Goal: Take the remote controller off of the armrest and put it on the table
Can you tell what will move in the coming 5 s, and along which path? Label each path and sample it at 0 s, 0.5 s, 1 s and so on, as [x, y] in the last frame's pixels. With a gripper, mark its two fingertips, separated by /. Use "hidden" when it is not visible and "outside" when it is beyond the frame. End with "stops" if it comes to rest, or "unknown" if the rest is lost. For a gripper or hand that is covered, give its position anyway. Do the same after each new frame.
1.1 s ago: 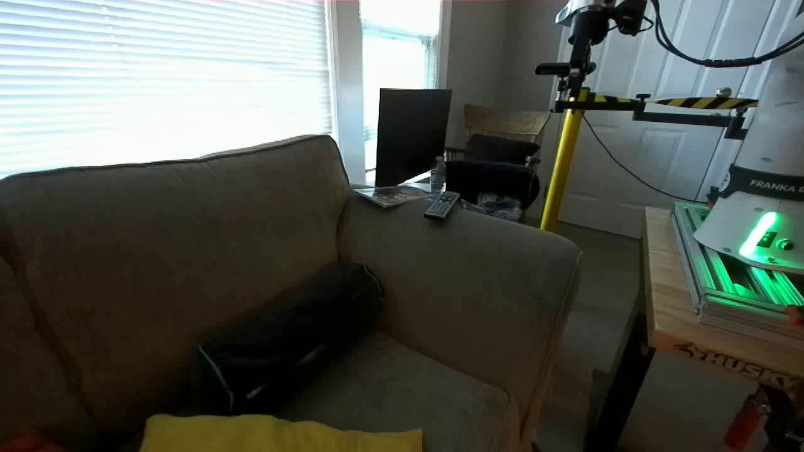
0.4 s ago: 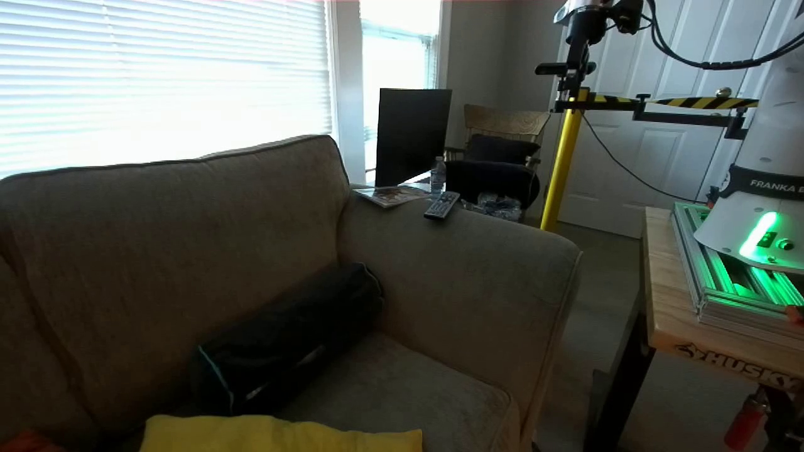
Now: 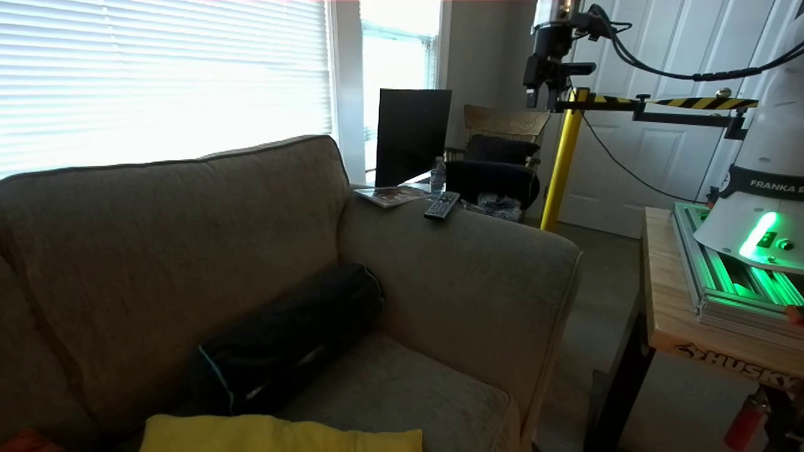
dark remote controller: [442, 205] [442, 205] [442, 205] [442, 205] [442, 205] [447, 206] [454, 208] [454, 207] [454, 202] [458, 186] [465, 170]
gripper: [551, 108]/[532, 107] [529, 141]/[499, 143] [483, 173]/[449, 172] [450, 195]/[420, 189] [457, 203]/[429, 199] [467, 205]/[437, 204] [464, 212]/[444, 212] [471, 206]/[441, 208] [465, 208]/[447, 210] [465, 205]/[447, 207] [478, 166]/[461, 168]

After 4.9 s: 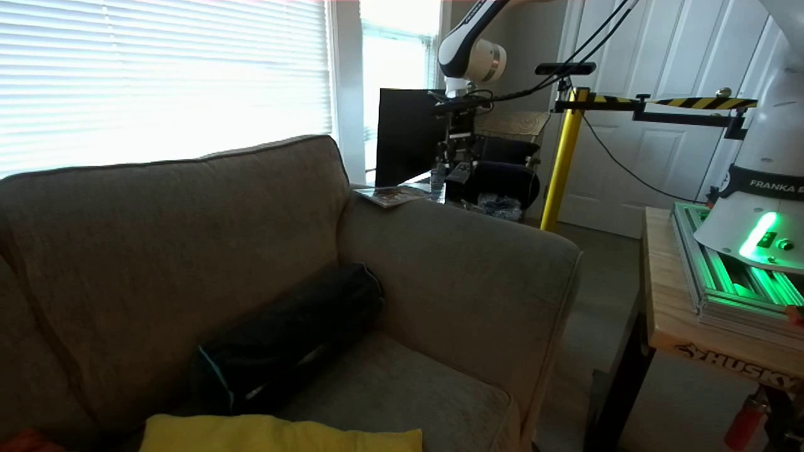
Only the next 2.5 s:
dark remote controller: [460, 175] [481, 158] [492, 162] [488, 161] stops
gripper: [472, 177]/[454, 178] [496, 159]/[481, 161] [509, 165]/[496, 167] [496, 166]/[489, 164] [493, 168]/[488, 166] [490, 170]/[485, 168]

